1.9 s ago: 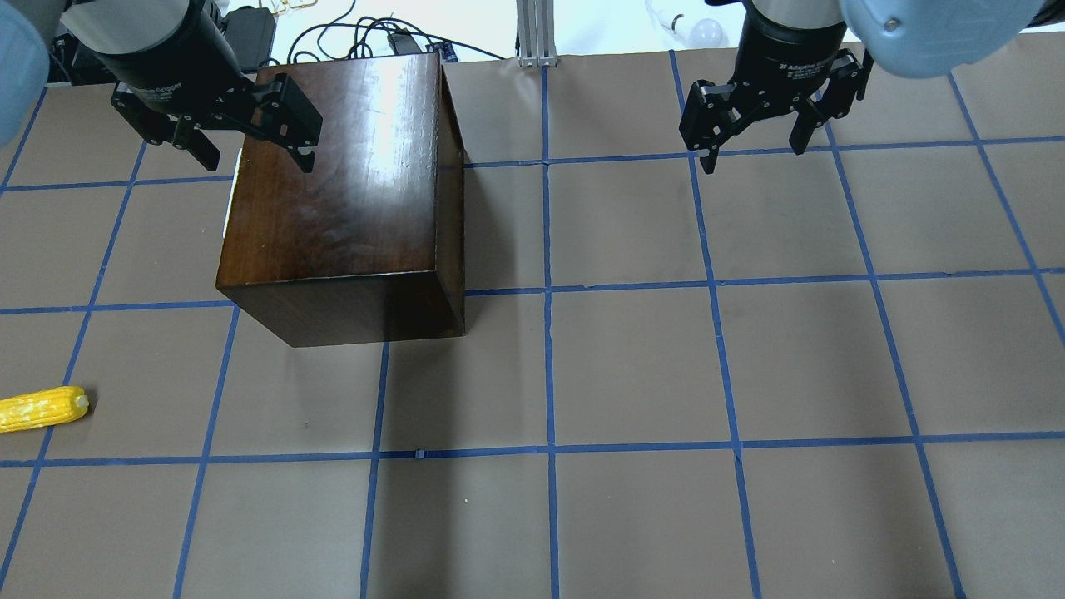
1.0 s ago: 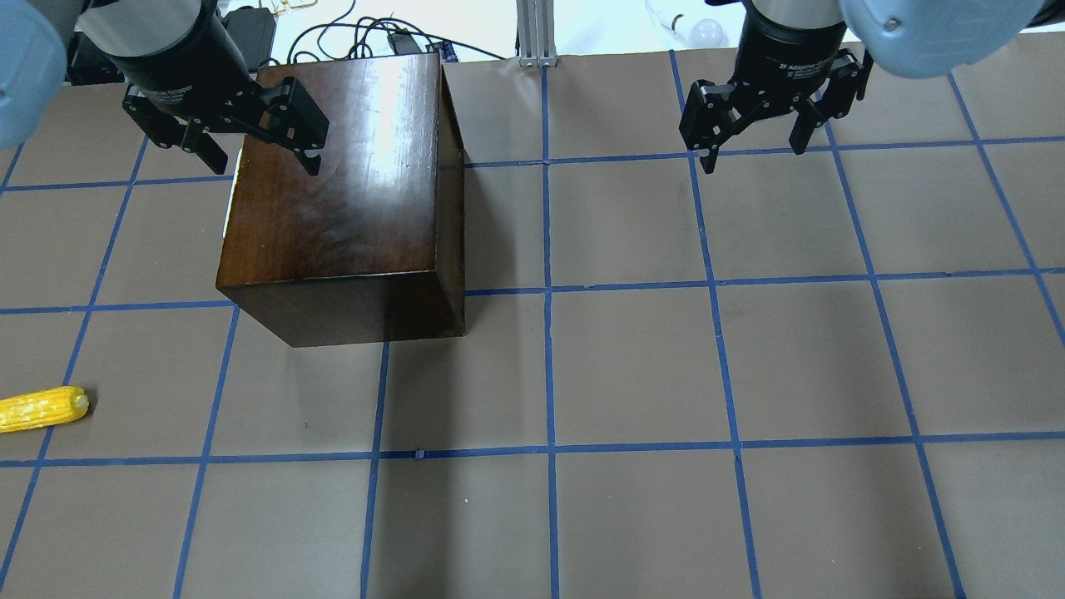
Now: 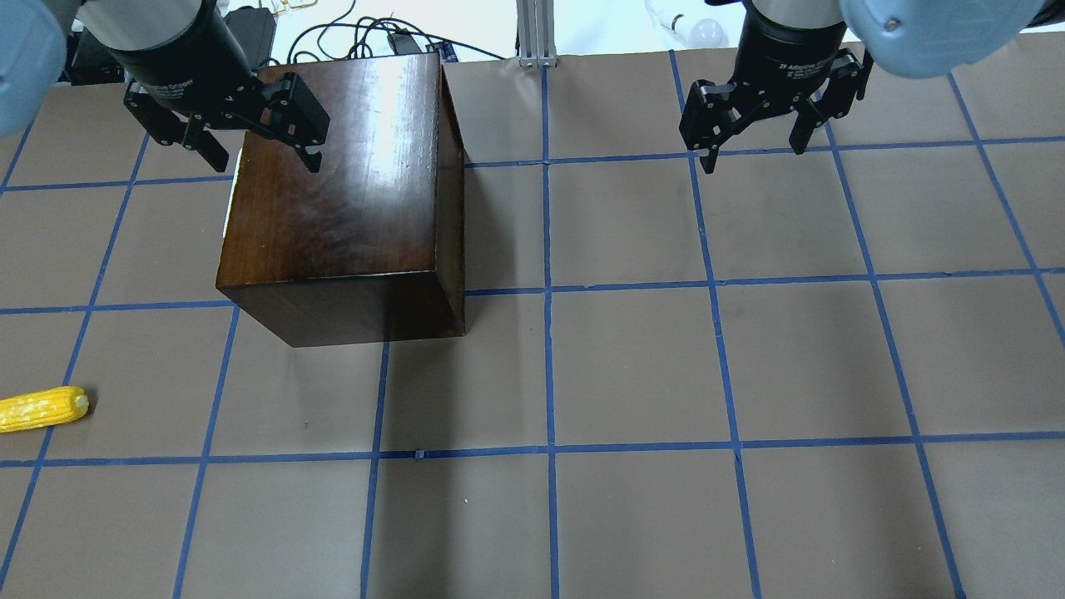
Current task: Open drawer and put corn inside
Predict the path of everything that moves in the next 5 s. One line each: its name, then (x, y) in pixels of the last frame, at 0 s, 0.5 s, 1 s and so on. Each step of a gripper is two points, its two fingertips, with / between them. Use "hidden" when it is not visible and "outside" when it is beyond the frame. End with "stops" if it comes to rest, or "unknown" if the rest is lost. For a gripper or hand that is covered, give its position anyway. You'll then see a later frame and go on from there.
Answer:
robot's left gripper: (229, 165)/(315, 165) (211, 152)/(296, 152) (162, 153)/(236, 143) (98, 173)/(162, 159) (143, 186)/(195, 170) (164, 198)/(214, 183) (177, 211)/(225, 196) (188, 215)/(235, 199) (198, 219)/(243, 203) stops

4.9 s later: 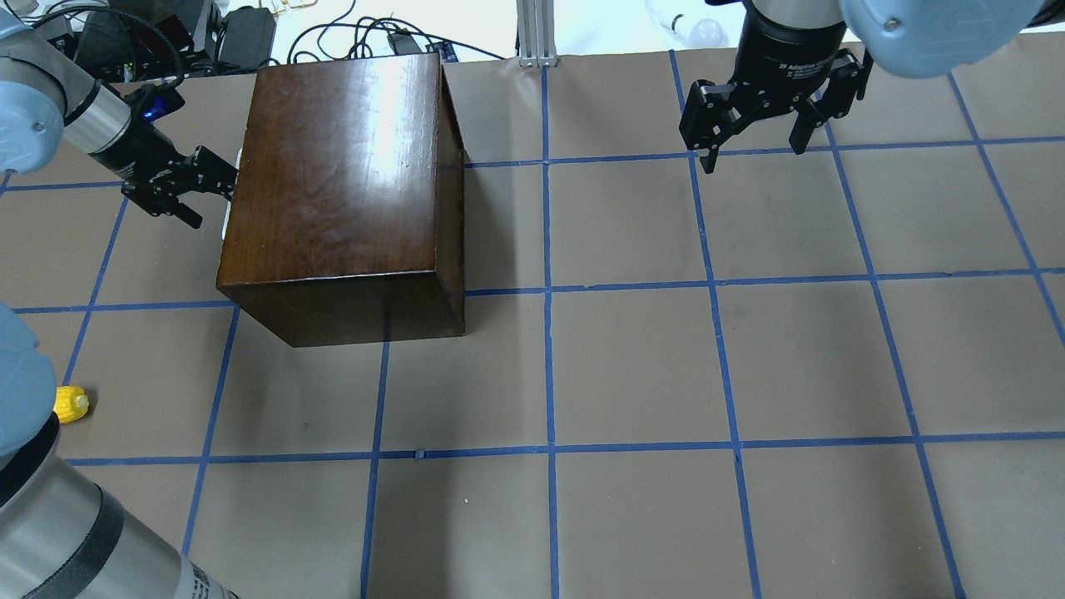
wooden drawer with pale interior: (303, 196) (297, 196) (282, 197) (267, 199) (250, 200) (236, 201) (226, 202) stops
robot's left gripper: (202, 223)/(247, 207) (193, 217)/(239, 202) (174, 216)/(220, 203) (159, 215)/(207, 204) (136, 221)/(186, 210) (124, 223)/(174, 212) (112, 224)/(163, 212) (105, 225)/(156, 213) (99, 224)/(151, 211) (81, 217)/(133, 209) (6, 229)/(55, 243)

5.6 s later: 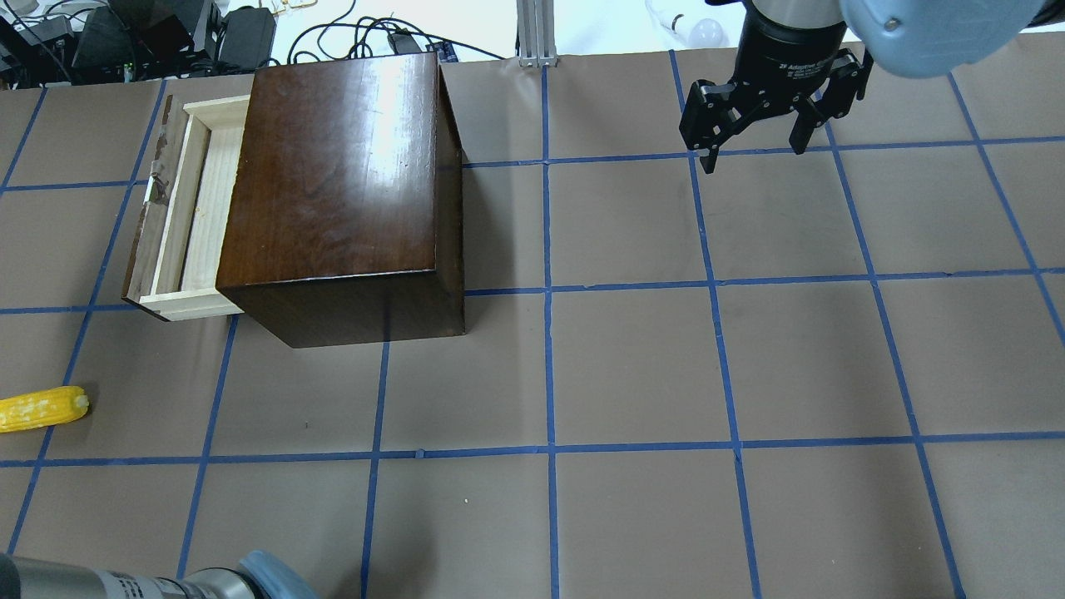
yellow corn cob: (40, 409) (40, 409) (40, 409) (40, 409) (40, 406) (29, 387) (16, 329) (7, 244) (40, 208) (97, 199) (154, 190)
robot's left gripper: outside outside (16, 374)/(13, 432) (35, 378)/(24, 435) (43, 378)/(30, 433) (35, 386)/(30, 412) outside outside (83, 177)/(99, 184) (141, 166)/(160, 167) (168, 173)/(186, 171)

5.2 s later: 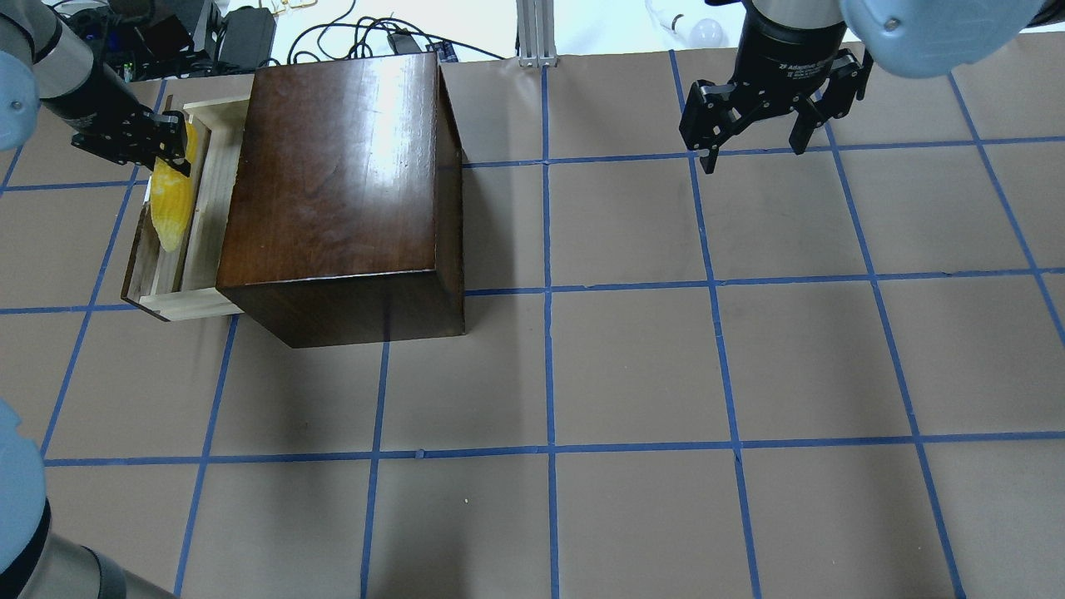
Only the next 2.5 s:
yellow corn cob: (173, 186) (183, 191) (193, 196) stops
robot's left gripper: (174, 177)/(192, 175) (175, 183)/(204, 180) (152, 174)/(213, 167) (142, 130)/(214, 128) (180, 139)/(265, 142) (234, 184)/(318, 193)

